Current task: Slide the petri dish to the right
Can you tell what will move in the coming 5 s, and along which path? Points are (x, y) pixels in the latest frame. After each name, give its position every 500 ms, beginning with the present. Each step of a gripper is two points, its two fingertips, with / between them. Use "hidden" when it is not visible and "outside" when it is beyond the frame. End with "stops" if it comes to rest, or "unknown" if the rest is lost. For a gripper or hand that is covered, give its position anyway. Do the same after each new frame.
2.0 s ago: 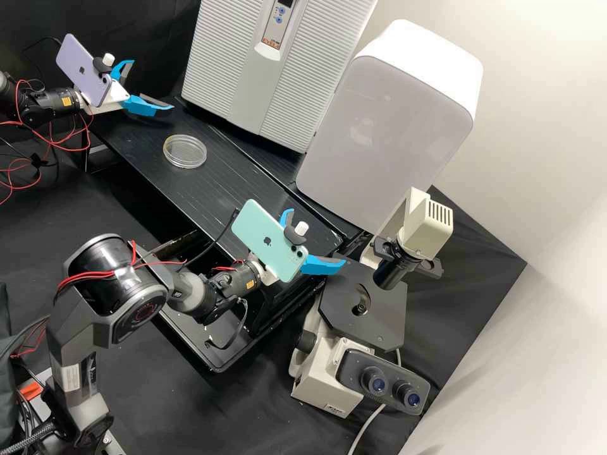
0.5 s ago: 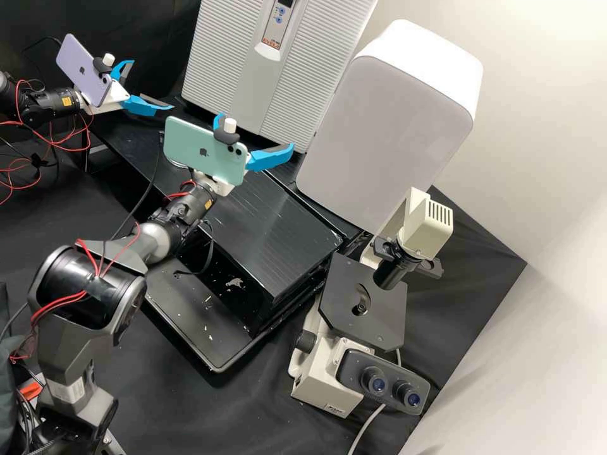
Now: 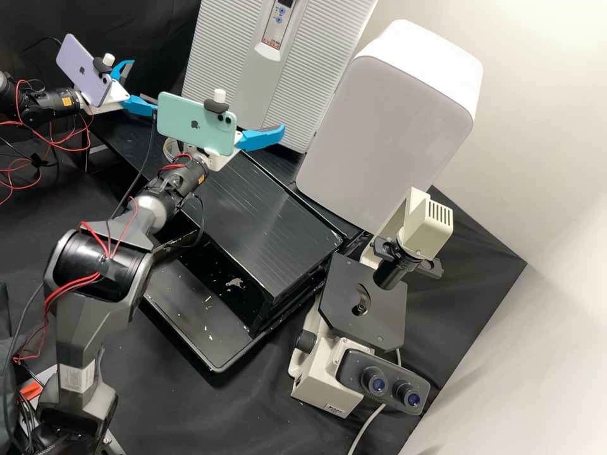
robot's right gripper: (282, 129)/(215, 103) (262, 124)/(196, 112) (255, 126)/(187, 107) (228, 121)/(156, 108) (217, 129)/(145, 123) (204, 133)/(131, 127) (207, 139)/(135, 119) (217, 152)/(149, 126) (212, 155)/(147, 122) (214, 157)/(150, 121) (211, 154)/(166, 125)

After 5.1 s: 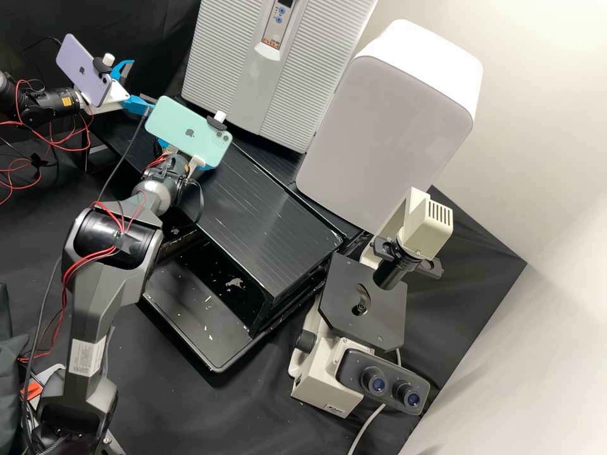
robot's right gripper: (215, 156)/(170, 126) (223, 162)/(179, 133) (229, 169)/(181, 137) (234, 175)/(175, 139) (235, 170)/(174, 135) (233, 166)/(171, 132) (233, 158)/(169, 129) (231, 159)/(166, 131) (216, 140)/(147, 126) (215, 143)/(147, 116) (212, 161)/(152, 119)

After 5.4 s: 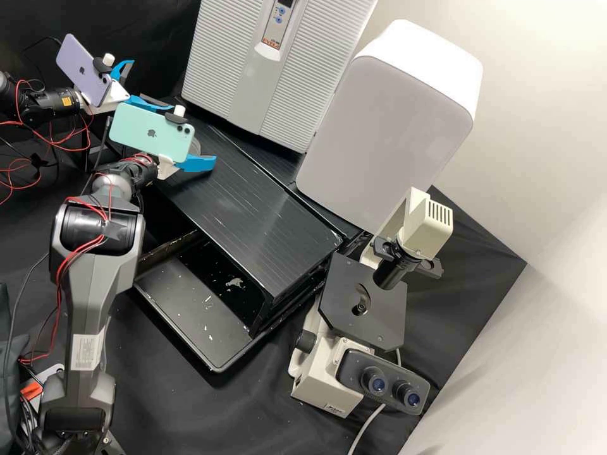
clear petri dish: (180, 148) (182, 148) (184, 148) (186, 148) (187, 148) (201, 152) (205, 154) (206, 154) (207, 155) stops
robot's right gripper: (215, 166)/(152, 140) (220, 169)/(160, 137) (222, 167)/(162, 134) (222, 165)/(162, 133) (223, 170)/(164, 136) (235, 187)/(182, 147) (235, 187)/(182, 149) (235, 179)/(182, 141) (230, 174)/(190, 146) stops

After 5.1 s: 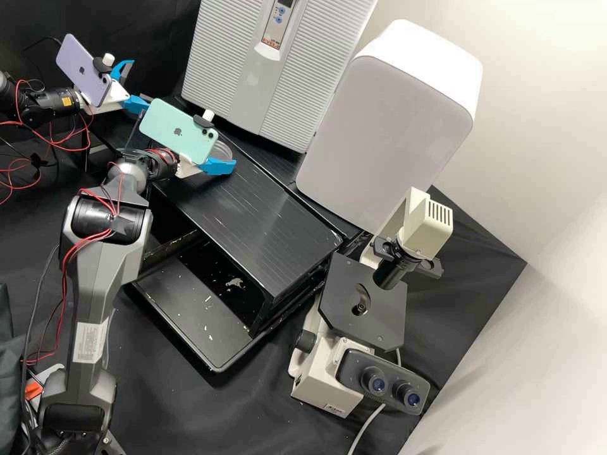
clear petri dish: (211, 155) (215, 164) (218, 172) (222, 181) (230, 189) (239, 197) (247, 205) (254, 214) (260, 221) (262, 224) (270, 232)
robot's right gripper: (230, 173)/(190, 146) (229, 183)/(188, 156) (231, 196)/(191, 168) (238, 210)/(200, 181) (240, 219)/(202, 189) (256, 234)/(221, 203) (260, 239)/(226, 208) (269, 252)/(239, 219) (270, 260)/(236, 218) (273, 265)/(235, 218) (279, 278)/(248, 228)

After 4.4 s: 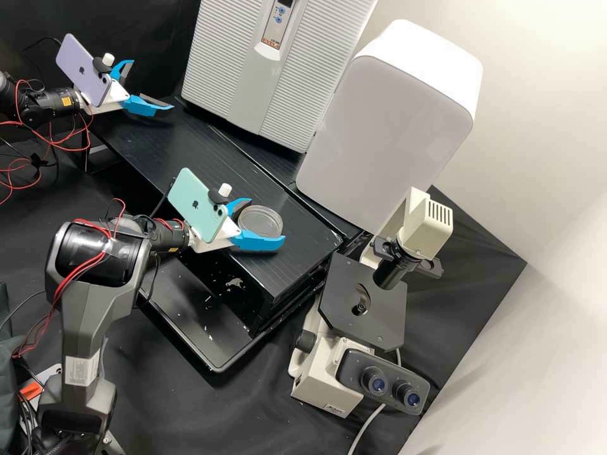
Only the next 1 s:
clear petri dish: (261, 223) (270, 232) (270, 232)
robot's right gripper: (273, 264)/(235, 218) (279, 277)/(248, 228) (278, 275)/(247, 226)

